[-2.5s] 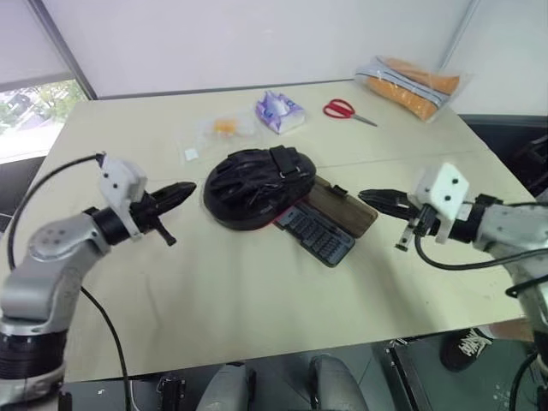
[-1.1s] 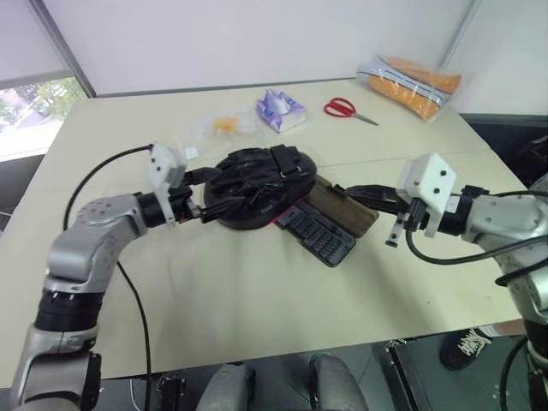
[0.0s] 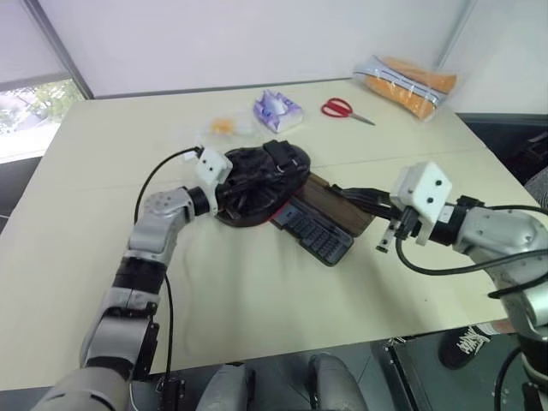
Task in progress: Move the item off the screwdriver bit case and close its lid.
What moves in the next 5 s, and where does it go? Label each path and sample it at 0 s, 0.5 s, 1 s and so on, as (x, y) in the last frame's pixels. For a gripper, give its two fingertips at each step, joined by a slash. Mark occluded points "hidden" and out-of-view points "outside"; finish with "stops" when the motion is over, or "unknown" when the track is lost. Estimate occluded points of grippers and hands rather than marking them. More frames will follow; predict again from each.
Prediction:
black boxing focus pad: (255, 184) (188, 192) (112, 208) (37, 224) (29, 231) (24, 234) stops
screwdriver bit case with brown lid: (318, 216) (318, 216) (318, 216) (318, 216) (318, 216) (318, 216) (318, 216) (317, 215) (315, 198) (285, 212) (285, 212)
left gripper: (253, 171)/(259, 181) (189, 169)/(195, 174) (115, 172)/(122, 174) (41, 176)/(50, 174) (85, 172)/(132, 173) (169, 171)/(204, 184) (220, 173)/(247, 192) (219, 172)/(247, 191) (216, 166)/(245, 185) (215, 158)/(243, 176) (212, 162)/(241, 180)
right gripper: (339, 191)/(340, 193) (330, 192)/(330, 195) (320, 194)/(321, 197) (310, 195)/(311, 199) (320, 194)/(322, 200) (333, 193)/(337, 202) (343, 195)/(347, 205) (350, 198)/(353, 207) (351, 195)/(354, 203) (324, 194)/(324, 199) (319, 175)/(315, 193)

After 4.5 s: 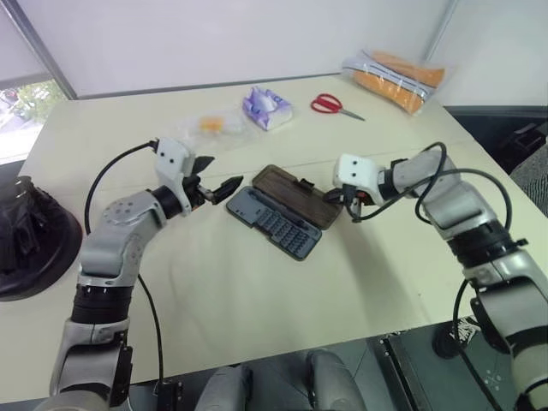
screwdriver bit case with brown lid: (285, 212) (285, 212) (285, 212) (285, 212) (290, 196) (276, 235) (289, 258) (294, 264) (299, 274) (302, 267) (302, 267)
left gripper: (215, 158)/(243, 176) (212, 162)/(241, 180) (215, 158)/(243, 176) (215, 160)/(243, 178) (214, 161)/(243, 180) (213, 159)/(242, 177) (211, 163)/(241, 180) (211, 164)/(241, 182) (212, 161)/(243, 179) (215, 160)/(245, 177) (230, 172)/(251, 188)
right gripper: (324, 194)/(324, 199) (319, 175)/(315, 193) (320, 178)/(314, 198) (325, 182)/(325, 200) (327, 193)/(330, 203) (323, 212)/(325, 218) (318, 218)/(319, 223) (317, 218)/(319, 223) (318, 223)/(320, 228) (323, 223)/(326, 229) (316, 195)/(324, 226)

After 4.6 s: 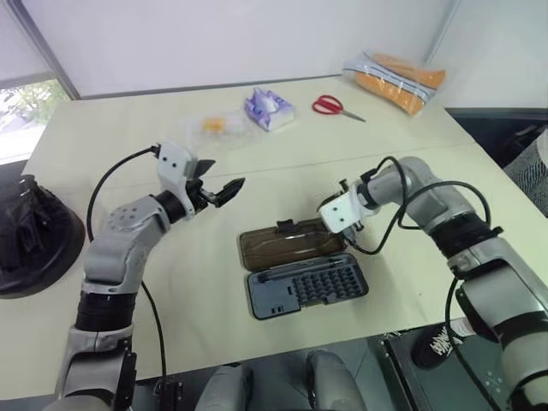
screwdriver bit case with brown lid: (302, 267) (302, 267) (302, 267) (302, 267) (302, 267) (302, 267) (302, 267) (302, 267) (298, 264) (294, 262) (288, 261)
left gripper: (216, 161)/(245, 178) (233, 175)/(253, 190) (251, 189)/(260, 202) (272, 252)/(273, 256) (277, 291)/(277, 295) (284, 295)/(285, 299) (285, 291)/(286, 294) (285, 287)/(286, 291) (284, 281)/(285, 284) (279, 266)/(280, 269) (257, 217)/(259, 219)
right gripper: (317, 210)/(332, 237) (316, 191)/(322, 223) (314, 172)/(312, 209) (313, 163)/(304, 200) (306, 173)/(301, 207) (300, 186)/(304, 219) (303, 199)/(304, 230) (301, 201)/(298, 227) (301, 210)/(300, 225) (299, 217)/(300, 223) (292, 215)/(294, 218)

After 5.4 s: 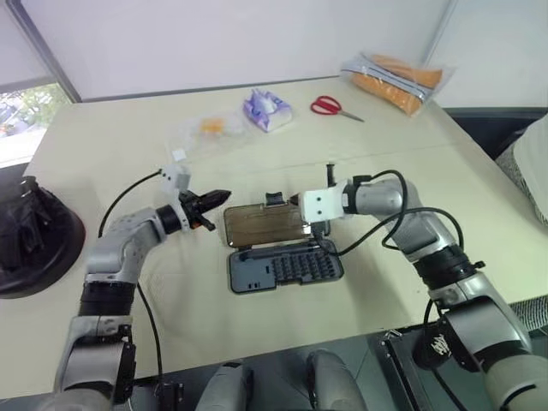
screwdriver bit case with brown lid: (283, 246) (282, 245) (283, 247) (287, 249) (292, 266) stops
left gripper: (230, 191)/(231, 193) (237, 210)/(239, 212) (241, 213)/(242, 216) (249, 208)/(251, 211) (256, 256)/(257, 259) (270, 247)/(271, 250) (264, 247)/(265, 250) (271, 226)/(272, 229) (287, 229)/(288, 231) (296, 235)/(297, 237) (294, 237)/(295, 239)
right gripper: (289, 199)/(290, 202) (288, 197)/(289, 200) (295, 180)/(296, 212) (340, 154)/(332, 193) (347, 152)/(337, 189) (317, 199)/(309, 233) (305, 232)/(301, 263) (296, 266)/(294, 277) (289, 282)/(288, 287) (286, 288)/(286, 291) (286, 289)/(286, 292)

